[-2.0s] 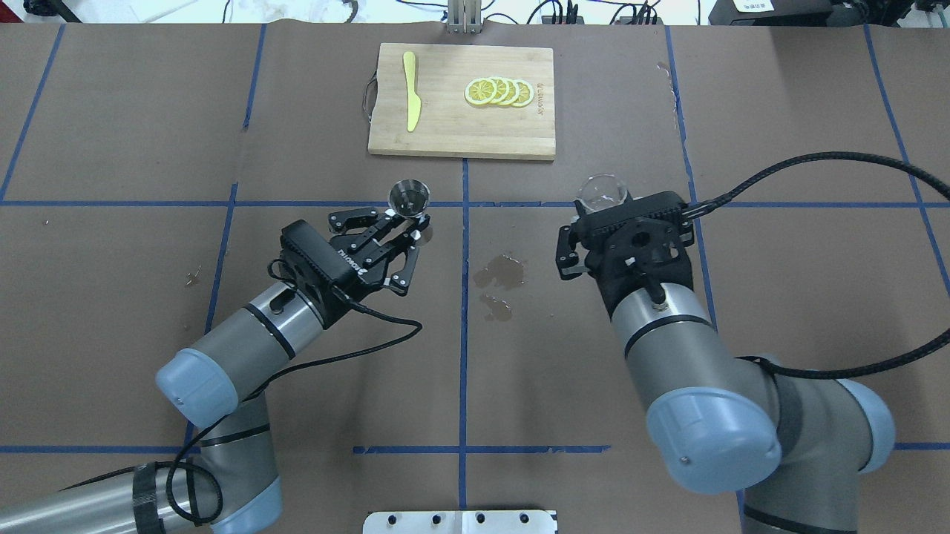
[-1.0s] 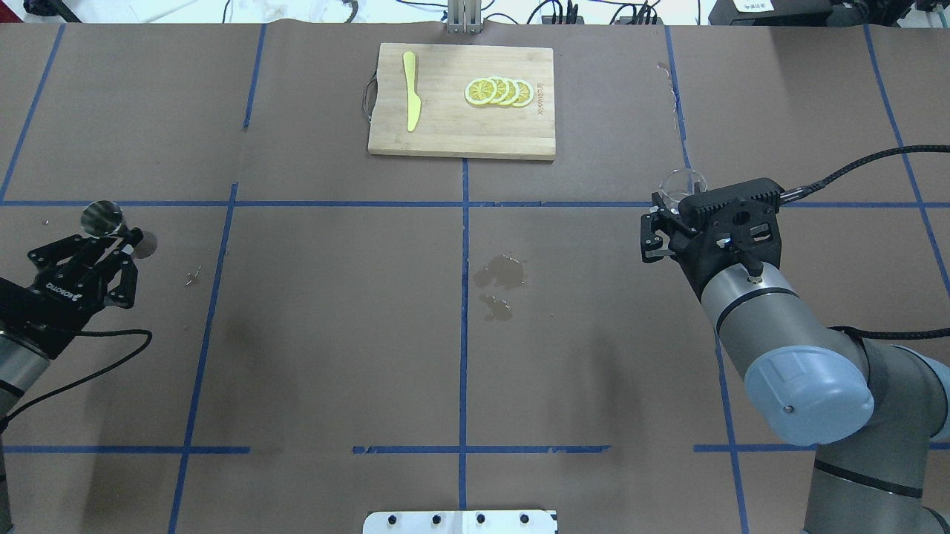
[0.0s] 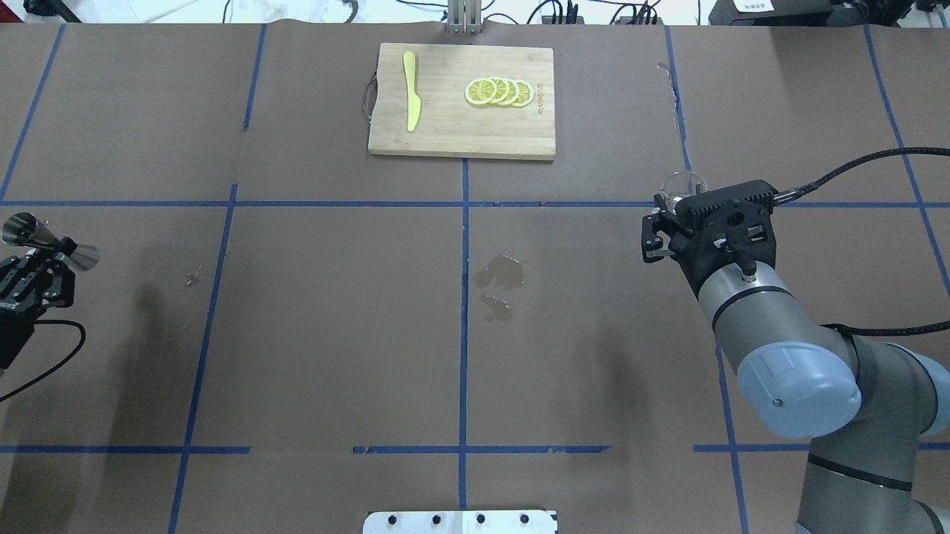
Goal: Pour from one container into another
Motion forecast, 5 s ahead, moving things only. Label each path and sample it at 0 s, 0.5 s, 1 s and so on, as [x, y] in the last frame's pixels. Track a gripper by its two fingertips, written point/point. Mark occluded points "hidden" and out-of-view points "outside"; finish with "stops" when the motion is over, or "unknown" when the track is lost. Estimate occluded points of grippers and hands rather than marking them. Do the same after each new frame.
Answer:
steel double-cone jigger: [49, 242] [57, 246] [66, 252] [82, 262] [90, 269] [94, 273] stops
robot's left gripper: [58, 239]/[70, 240] [59, 240]/[72, 242] [76, 251]/[89, 253] [89, 259]/[101, 261] [96, 267]/[108, 268] [99, 269]/[111, 271] [102, 271]/[113, 273] [101, 273]/[120, 277] [77, 277]/[128, 287] [64, 290]/[115, 302] outside/[45, 316]

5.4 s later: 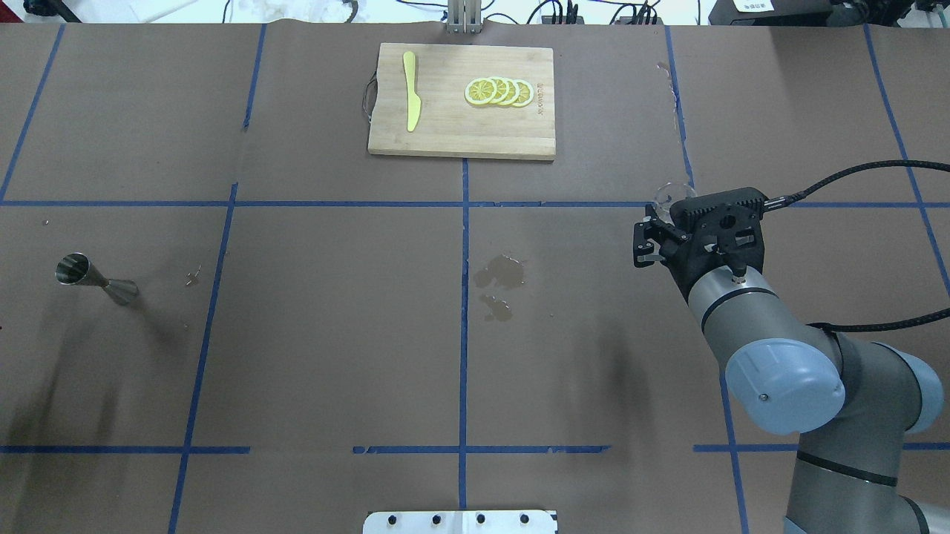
small clear glass cup: [672, 205] [683, 211] [686, 242] [689, 260] [691, 278] [695, 291] stops
robot's left gripper: outside outside outside/[2, 271] outside outside outside outside outside outside outside outside
robot's right gripper: [650, 206]/[686, 199] [660, 208]/[694, 206] [663, 236]/[696, 236] [661, 264]/[692, 264] [670, 275]/[699, 276] [674, 278]/[702, 278] [675, 278]/[704, 279] [671, 279]/[709, 280] [666, 287]/[717, 288] [675, 299]/[729, 298] [696, 322]/[750, 319]

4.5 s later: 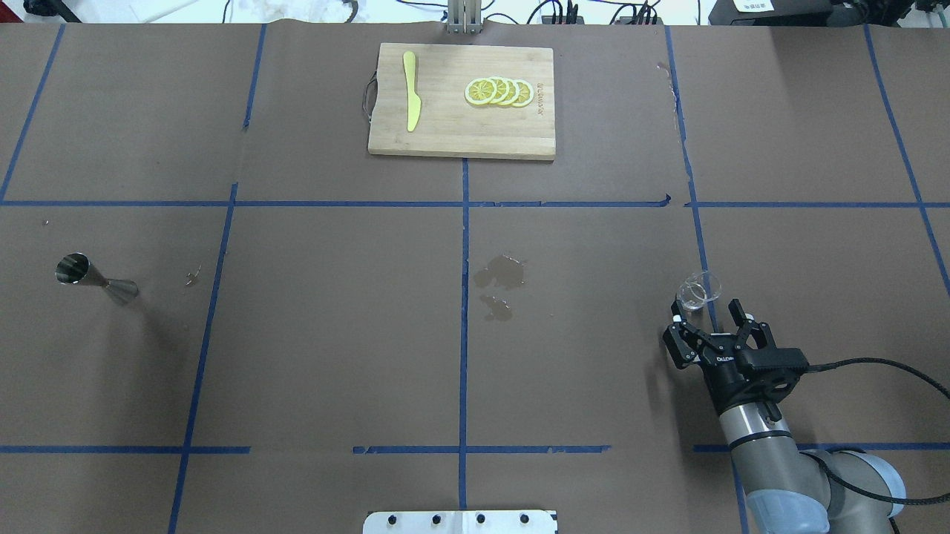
robot's right gripper: [676, 299]/[729, 299] [698, 323]/[752, 319] [755, 321]/[809, 315] [782, 288]/[837, 283] [815, 242]/[872, 237] [886, 181]/[945, 170] outside outside outside outside outside

